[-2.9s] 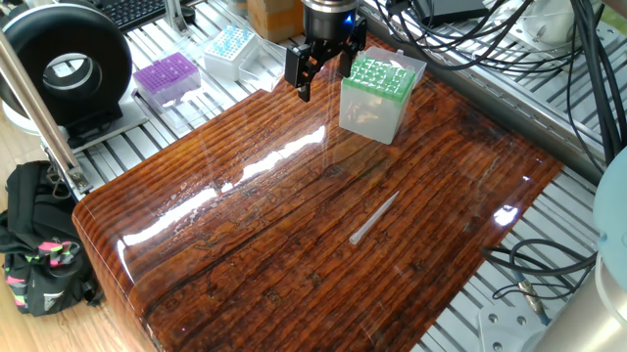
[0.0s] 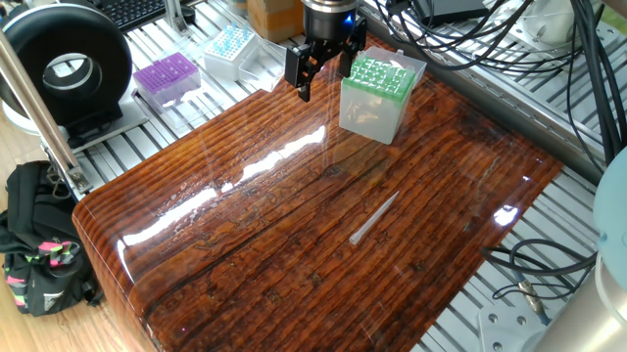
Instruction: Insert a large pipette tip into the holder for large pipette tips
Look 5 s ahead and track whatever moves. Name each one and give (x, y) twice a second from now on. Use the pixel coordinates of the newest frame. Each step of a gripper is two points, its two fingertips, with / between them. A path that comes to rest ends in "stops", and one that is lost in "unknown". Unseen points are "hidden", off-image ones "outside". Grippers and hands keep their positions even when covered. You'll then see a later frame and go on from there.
gripper: (304, 100)/(341, 79) (324, 97)/(325, 97) (334, 107)/(335, 107) (333, 115)/(334, 114) (344, 131)/(344, 130) (353, 158)/(353, 157) (344, 178)/(344, 177) (341, 210)/(341, 199) (336, 214)/(334, 203) (325, 214)/(323, 206) (332, 208)/(329, 200)

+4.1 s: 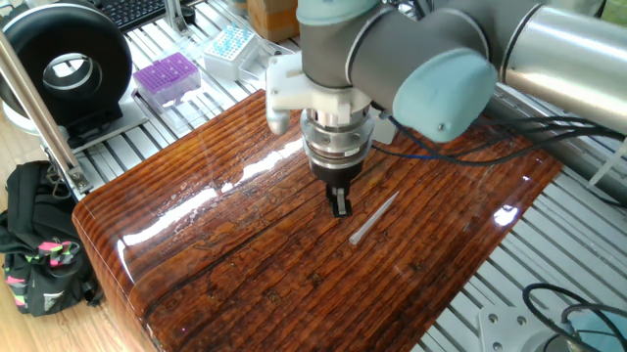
gripper: (336, 214)/(334, 203) (325, 214)/(323, 206) (332, 207)/(329, 200) (337, 209)/(333, 201) (333, 214)/(329, 207) (330, 220)/(326, 213) (330, 221)/(326, 214) (332, 220)/(328, 213) (337, 211)/(333, 204) (342, 208)/(340, 204) (363, 197)/(354, 185)

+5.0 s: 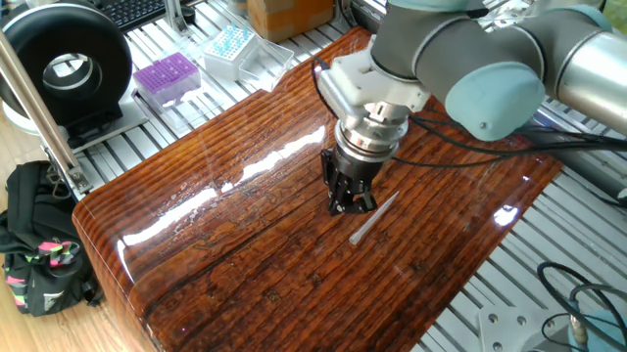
gripper: (335, 216)/(330, 209) (336, 209)/(332, 201) (360, 203)/(352, 190) (367, 189)/(363, 185) (364, 195)/(363, 194) (364, 197)/(363, 197) (364, 192)/(364, 192) (351, 212)/(351, 211) (345, 232)/(345, 231) (359, 227)/(359, 227) (371, 238)/(356, 224)

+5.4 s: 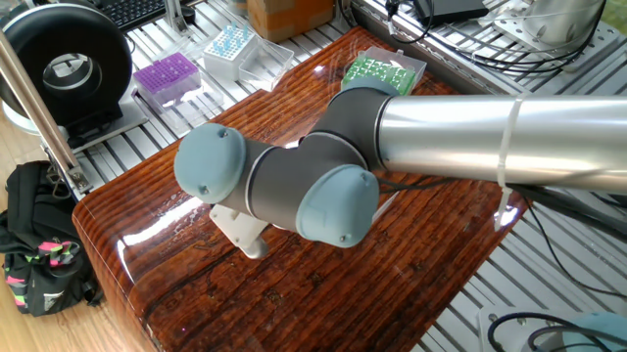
gripper: (355, 229)/(335, 212) (358, 230)/(340, 214) (363, 231)/(345, 215) (361, 232)/(343, 216) (359, 223)/(340, 208) (364, 217)/(345, 202) (355, 216)/(337, 202) (356, 218)/(338, 205) (362, 226)/(346, 214) (367, 230)/(351, 218) (365, 232)/(350, 220)

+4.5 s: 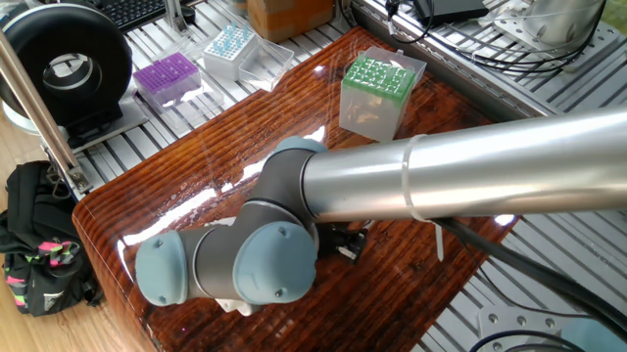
gripper: (367, 230)/(351, 218) (365, 232)/(350, 220) (365, 234)/(350, 222) (366, 236)/(351, 224) (367, 238)/(352, 226) (366, 238)/(355, 229) (362, 235)/(360, 233) (360, 233)/(359, 233) (355, 224)/(355, 224) (333, 212)/(332, 212) (295, 244)/(295, 244)

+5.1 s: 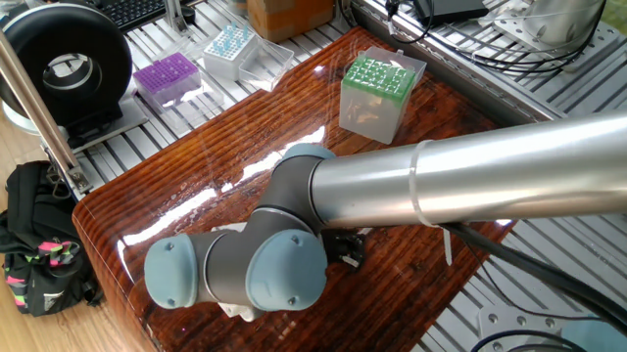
large clear pipette tip: (378, 221) (378, 221) (307, 242) (307, 242) (288, 238) (241, 230) (231, 242) (228, 266) (206, 295) (206, 295) (205, 301)
gripper: (297, 242)/(297, 242) (276, 251)/(275, 251) (275, 241)/(275, 240) (269, 222)/(269, 221) (246, 226)/(246, 225) (213, 230)/(213, 229) (194, 236)/(194, 236) (193, 255)/(193, 254) (176, 279)/(176, 278) (171, 288)/(172, 287) (184, 267)/(184, 267)

